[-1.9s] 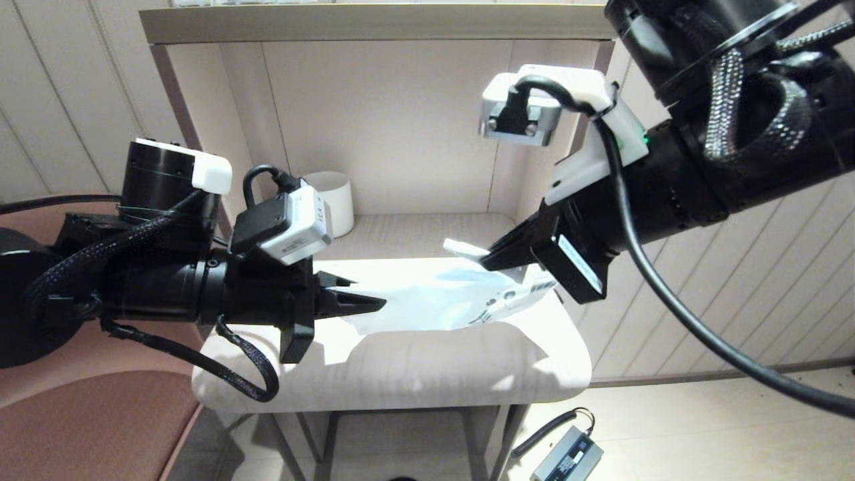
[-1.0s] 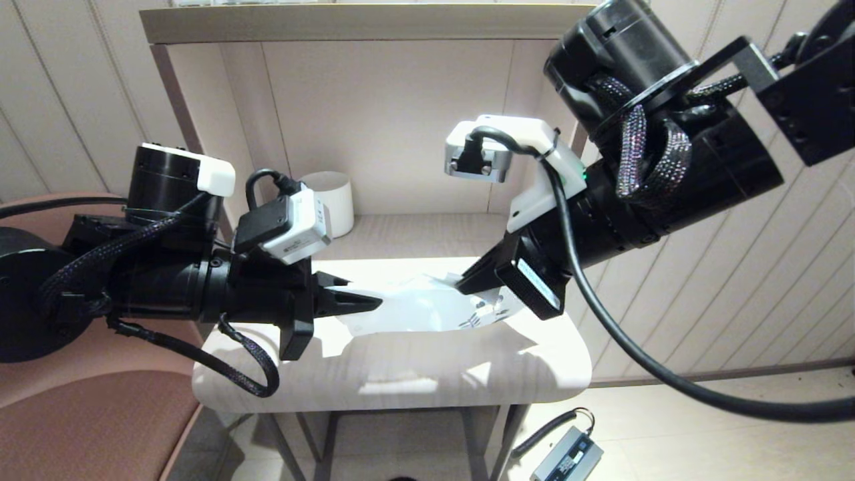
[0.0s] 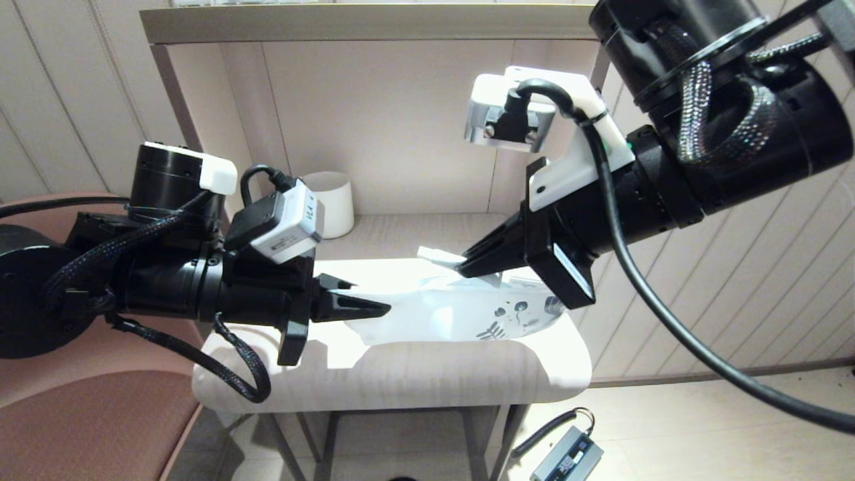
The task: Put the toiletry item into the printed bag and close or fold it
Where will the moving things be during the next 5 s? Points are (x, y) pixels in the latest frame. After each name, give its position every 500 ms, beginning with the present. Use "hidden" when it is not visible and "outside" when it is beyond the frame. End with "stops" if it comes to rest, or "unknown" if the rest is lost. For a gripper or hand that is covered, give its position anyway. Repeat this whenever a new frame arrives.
printed zip bag: (450, 307) (444, 307) (446, 316) (461, 338) (454, 323) (456, 303) (458, 285) stops
white toiletry item: (458, 265) (455, 274) (451, 284) (450, 295) (453, 258) (461, 257) (470, 261) (484, 288) (491, 288) (490, 291) (483, 287)
robot's left gripper: (368, 302) (367, 300) (366, 300) (362, 294) (367, 284) (377, 232) (373, 263) (374, 267) (374, 269) (373, 275) (375, 277)
robot's right gripper: (485, 259) (480, 268) (473, 278) (468, 292) (478, 250) (482, 249) (491, 255) (506, 286) (521, 284) (515, 282) (506, 283)

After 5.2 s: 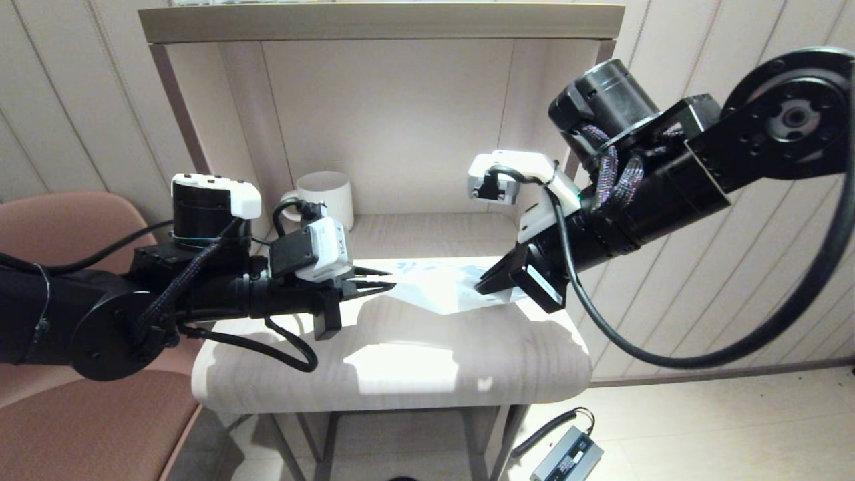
printed zip bag: (454, 287) (453, 280) (453, 280) (450, 278) (448, 278) (454, 270) (463, 282) (473, 295) (481, 306) stops
white toiletry item: (478, 285) (453, 277) (450, 278) (448, 282) hidden hidden hidden hidden hidden hidden hidden
robot's left gripper: (377, 280) (383, 284) (383, 284) (383, 284) (384, 290) (384, 266) (387, 252) (388, 284) (390, 277) stops
robot's right gripper: (498, 278) (466, 271) (463, 278) (460, 274) (473, 262) (491, 240) (459, 223) (436, 233) (417, 252) (410, 258) (405, 258)

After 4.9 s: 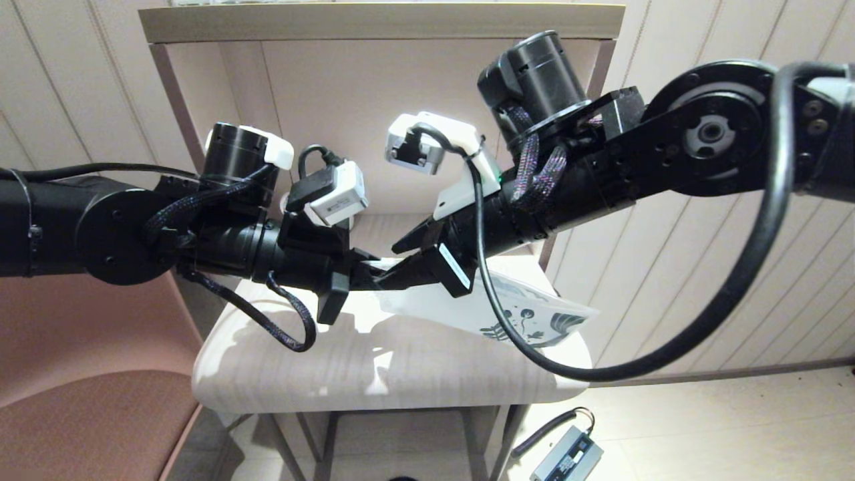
printed zip bag: (481, 303) (482, 306) (484, 308) (481, 313) (478, 313) (477, 309) (473, 311) (469, 312) stops
robot's right gripper: (407, 258) (403, 259) (412, 259) (442, 261) (491, 274) (539, 292) (585, 314) (597, 323) (590, 321) (580, 316) (576, 315)

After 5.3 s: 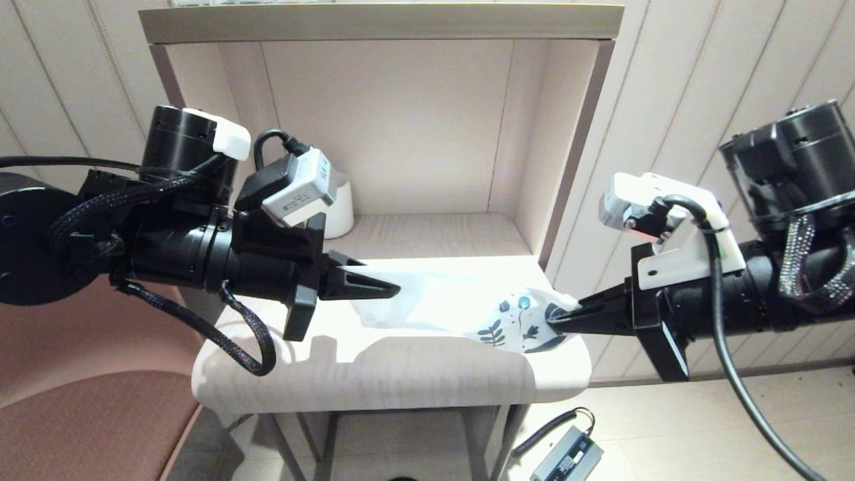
printed zip bag: (462, 310) (465, 313) (467, 315) (462, 313) (453, 309) (444, 306) (432, 254) (423, 234) stops
robot's left gripper: (377, 282) (376, 283) (376, 286) (374, 289) (375, 293) (365, 291) (355, 240) (366, 226) (366, 231) (324, 234) (222, 299)
robot's right gripper: (576, 318) (576, 320) (578, 322) (574, 322) (576, 314) (606, 300) (650, 287) (677, 323) (674, 334) (682, 339) (727, 359)

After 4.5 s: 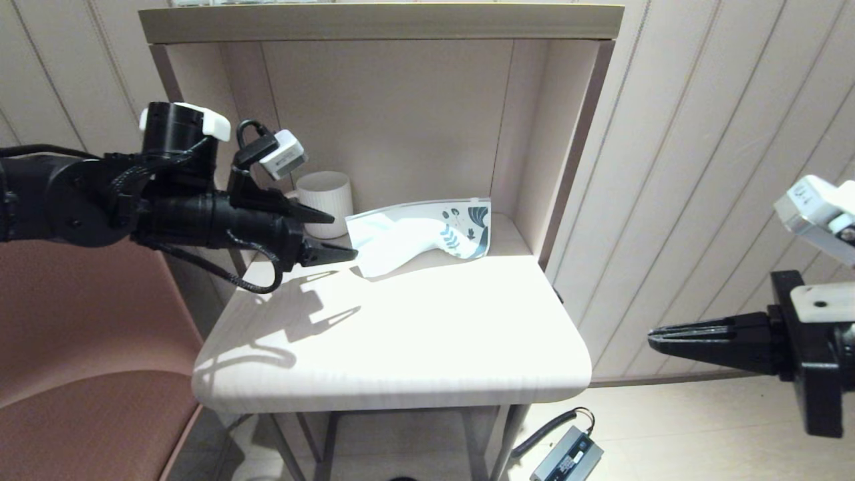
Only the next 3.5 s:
robot's left gripper: (328, 233) (232, 294) (53, 419) outside outside outside outside outside
robot's right gripper: (681, 339) (721, 357) (809, 465) outside outside outside stops

